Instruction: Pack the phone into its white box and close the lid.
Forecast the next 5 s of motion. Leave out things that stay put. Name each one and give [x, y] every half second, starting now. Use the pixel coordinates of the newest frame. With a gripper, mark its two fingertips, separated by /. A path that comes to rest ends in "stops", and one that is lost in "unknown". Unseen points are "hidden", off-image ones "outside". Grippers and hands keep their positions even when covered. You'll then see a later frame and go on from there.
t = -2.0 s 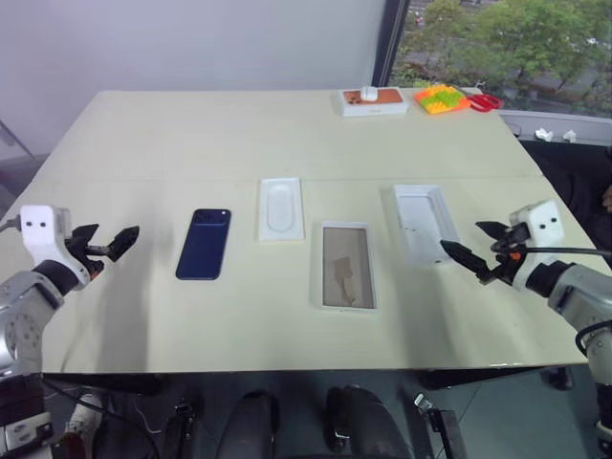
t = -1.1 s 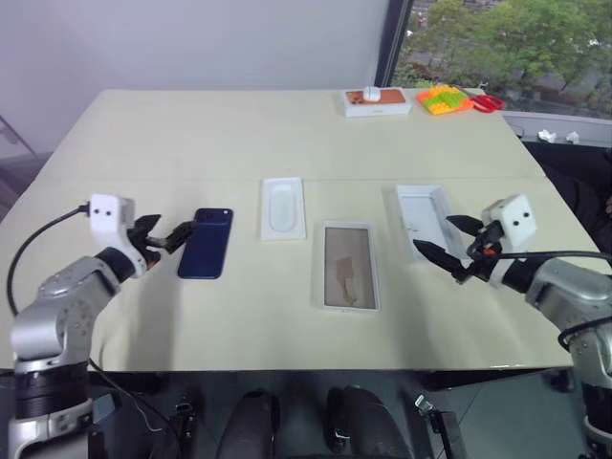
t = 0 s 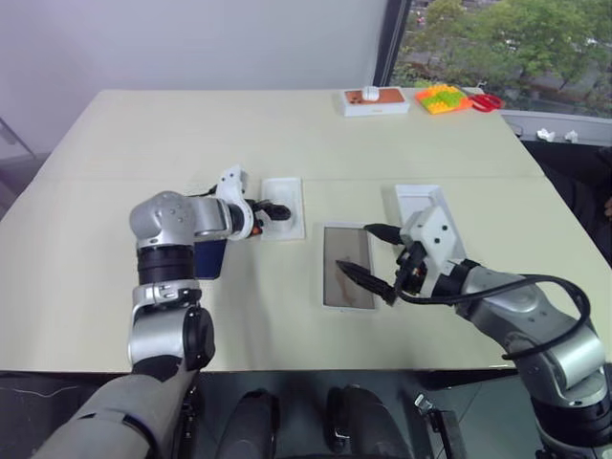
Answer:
white insert tray: [281, 208] [285, 208] [305, 203] [347, 247] [350, 260] [350, 266] [350, 267] [350, 267] [350, 267] [348, 265] [344, 265]
left gripper: [273, 206]/[291, 213] [273, 218]/[278, 218] [287, 217]/[288, 219] [328, 259]/[327, 262] [314, 255]/[317, 260] [264, 222]/[284, 231] [263, 245]/[277, 272] [262, 269]/[272, 300] [270, 273]/[281, 305] [250, 244]/[266, 270] [187, 213]/[216, 216]
right gripper: [336, 261]/[363, 227] [336, 257]/[364, 224] [367, 256]/[397, 226] [398, 252]/[428, 224] [391, 249]/[419, 222] [374, 242]/[396, 221] [357, 257]/[362, 250] [347, 271]/[349, 267] [344, 246]/[346, 242] [336, 246]/[338, 243] [295, 235]/[296, 232]

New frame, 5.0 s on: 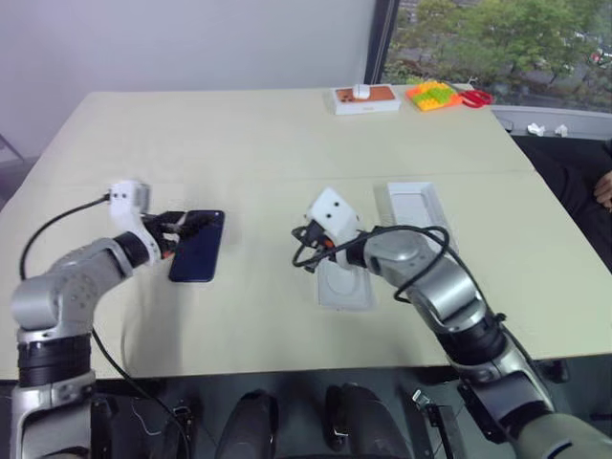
dark blue phone: [198, 246] [198, 246] [227, 245] [227, 242] [228, 239] [232, 236] [252, 229] [295, 243] [339, 257] [348, 263] [349, 264]
left gripper: [187, 213]/[216, 216] [168, 231]/[193, 235] [212, 251]/[229, 240] [217, 251]/[233, 241] [222, 251]/[232, 246] [225, 249]/[229, 245] [242, 246]/[246, 241] [285, 258]/[289, 254] [327, 271]/[332, 267] [335, 276]/[346, 270] [334, 276]/[354, 265]
right gripper: [295, 235]/[296, 232] [256, 250]/[258, 247] [245, 258]/[247, 255] [244, 259]/[246, 256] [244, 259]/[246, 256] [259, 256]/[261, 253] [298, 236]/[300, 233] [344, 235]/[346, 232] [390, 234]/[392, 231] [400, 232]/[402, 230] [400, 231]/[402, 228]

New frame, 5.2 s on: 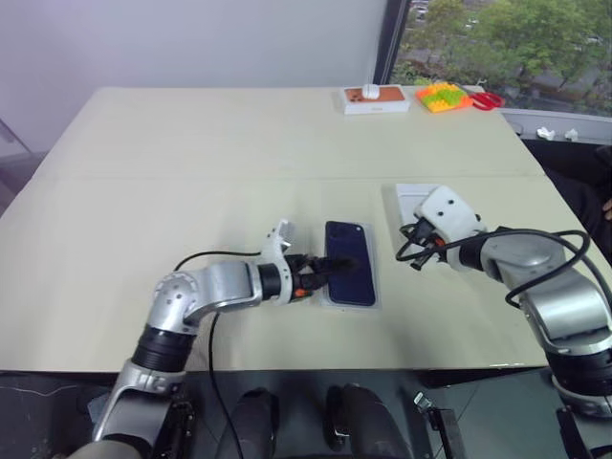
dark blue phone: [350, 264] [351, 265] [352, 265] [354, 265] [356, 264] [365, 263] stops
white box base: [351, 266] [351, 266] [351, 266] [351, 266] [356, 265] [365, 264] stops
white box lid with blue phone picture: [430, 223] [430, 223] [430, 223] [430, 223] [430, 223] [430, 223] [430, 223] [430, 223] [430, 223] [431, 219] [404, 220]
left gripper: [334, 276]/[358, 263] [284, 241]/[309, 252] [267, 235]/[284, 251] [303, 269]/[305, 271] [328, 275]/[330, 278] [337, 274]/[338, 277] [330, 273]/[331, 276] [320, 271]/[322, 273] [312, 266]/[314, 269] [311, 264]/[312, 267] [303, 252]/[304, 255]
right gripper: [400, 230]/[402, 228] [385, 234]/[387, 230] [381, 242]/[383, 238] [387, 257]/[388, 254] [383, 269]/[385, 266] [390, 272]/[392, 269] [395, 270]/[398, 267] [399, 261]/[403, 257] [399, 243]/[405, 238] [401, 230]/[407, 227] [380, 228]/[387, 229]

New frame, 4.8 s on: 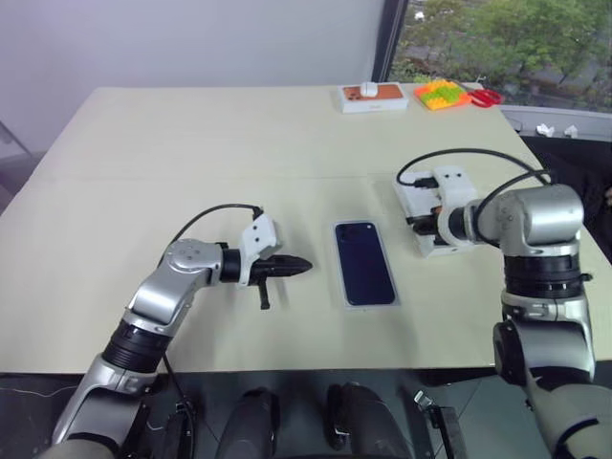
white box lid with blue phone picture: [433, 213] [361, 231] [305, 247] [320, 249] [335, 251] [348, 252] [354, 251] [361, 253] [366, 257] stops
left gripper: [312, 264]/[313, 267] [289, 234]/[290, 237] [276, 215]/[277, 218] [280, 219]/[281, 222] [284, 223]/[285, 225] [291, 237]/[293, 240] [317, 255]/[318, 258] [334, 267]/[335, 270] stops
right gripper: [406, 222]/[411, 222] [341, 237]/[350, 241] [292, 249]/[302, 256] [332, 239]/[342, 246] [372, 229]/[382, 236] [386, 234]/[391, 235] [383, 240]/[387, 239] [385, 248]/[388, 245] [391, 255]/[394, 252] [395, 261]/[398, 258] [393, 256]/[396, 253]

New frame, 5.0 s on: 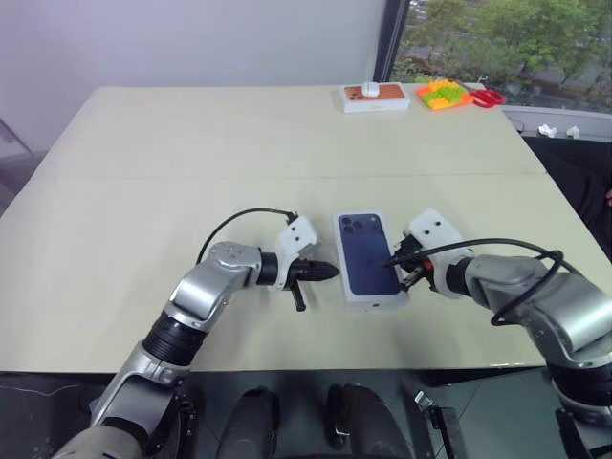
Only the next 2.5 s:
left gripper: [338, 270]/[339, 273] [339, 272]/[340, 274] [338, 272]/[339, 274] [333, 242]/[334, 245] [349, 243]/[350, 246] [313, 221]/[314, 224]
right gripper: [393, 256]/[396, 253] [394, 257]/[397, 254] [392, 260]/[395, 257] [412, 265]/[414, 261] [383, 299]/[385, 296] [404, 237]/[407, 234]

